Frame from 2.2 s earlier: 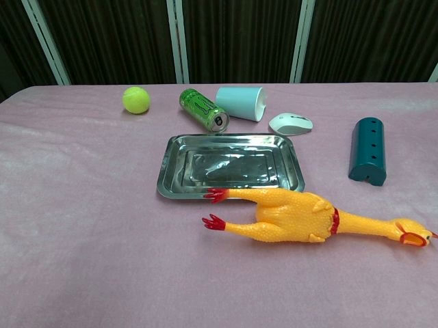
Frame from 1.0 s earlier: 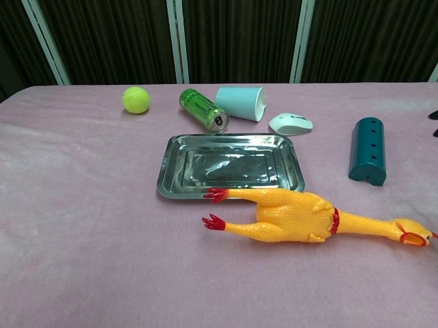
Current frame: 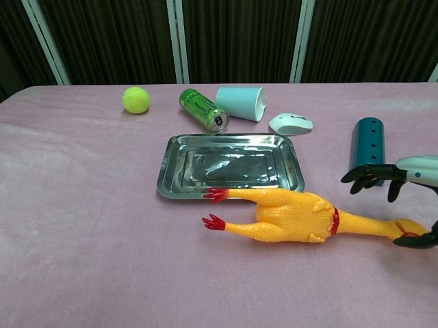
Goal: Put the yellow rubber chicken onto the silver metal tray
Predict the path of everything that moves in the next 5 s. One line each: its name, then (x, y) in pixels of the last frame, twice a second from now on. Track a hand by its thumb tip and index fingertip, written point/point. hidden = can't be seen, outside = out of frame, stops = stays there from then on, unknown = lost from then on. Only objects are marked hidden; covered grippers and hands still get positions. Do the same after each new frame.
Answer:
yellow rubber chicken: (311, 219) (311, 219) (311, 219) (310, 218) (311, 213) (328, 196) (305, 171) (258, 146) (228, 135) (226, 133) (229, 136)
left robot hand: outside outside outside outside outside outside outside (102, 152)/(151, 77) (153, 144)/(189, 94) (185, 151)/(213, 103) (194, 146)/(213, 108)
right robot hand: (395, 241)/(342, 180) (368, 241)/(329, 197) (357, 236)/(335, 207) (355, 231)/(343, 208) (357, 221)/(350, 202) (381, 203)/(372, 183) (360, 178)/(352, 157) (311, 152)/(306, 131) (279, 140)/(276, 120) (277, 138)/(274, 118) (280, 140)/(277, 120)

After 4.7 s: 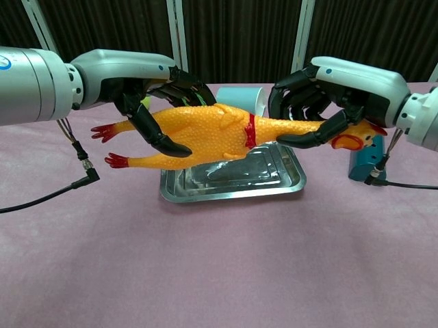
yellow rubber chicken: (227, 134) (230, 137) (233, 134) (237, 132) (239, 130) (241, 129) (243, 128) (248, 125) (254, 120) (234, 123) (213, 137)
left robot hand: (190, 152)/(214, 105) (196, 141)/(212, 110) (200, 139)/(214, 108) (198, 144)/(215, 99) (203, 143)/(217, 96) (212, 130)/(216, 101) (213, 128)/(216, 100) (208, 129)/(213, 81) (188, 112)/(192, 56) (135, 73)/(124, 22) (94, 66)/(87, 12)
right robot hand: (278, 139)/(274, 119) (281, 141)/(278, 121) (285, 138)/(282, 118) (288, 135)/(285, 115) (290, 133)/(287, 114) (291, 133)/(289, 114) (293, 132)/(291, 113) (298, 130)/(298, 111) (303, 126)/(304, 108) (279, 126)/(280, 110) (251, 136)/(252, 121)

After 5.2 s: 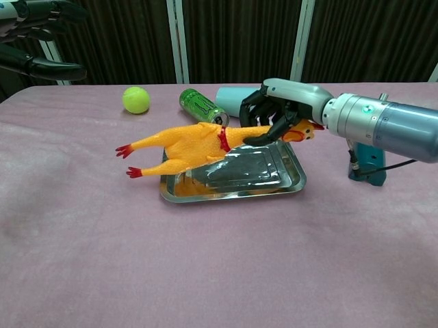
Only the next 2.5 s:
yellow rubber chicken: (210, 143) (222, 150) (228, 143) (234, 161) stops
left robot hand: (85, 72)/(86, 15) (90, 73)/(92, 18) (92, 70)/(94, 11) (88, 64)/(90, 5) (21, 91)/(17, 12) outside
right robot hand: (244, 141)/(245, 126) (258, 146)/(239, 115) (268, 139)/(246, 88) (276, 139)/(255, 81) (374, 77)/(363, 40) outside

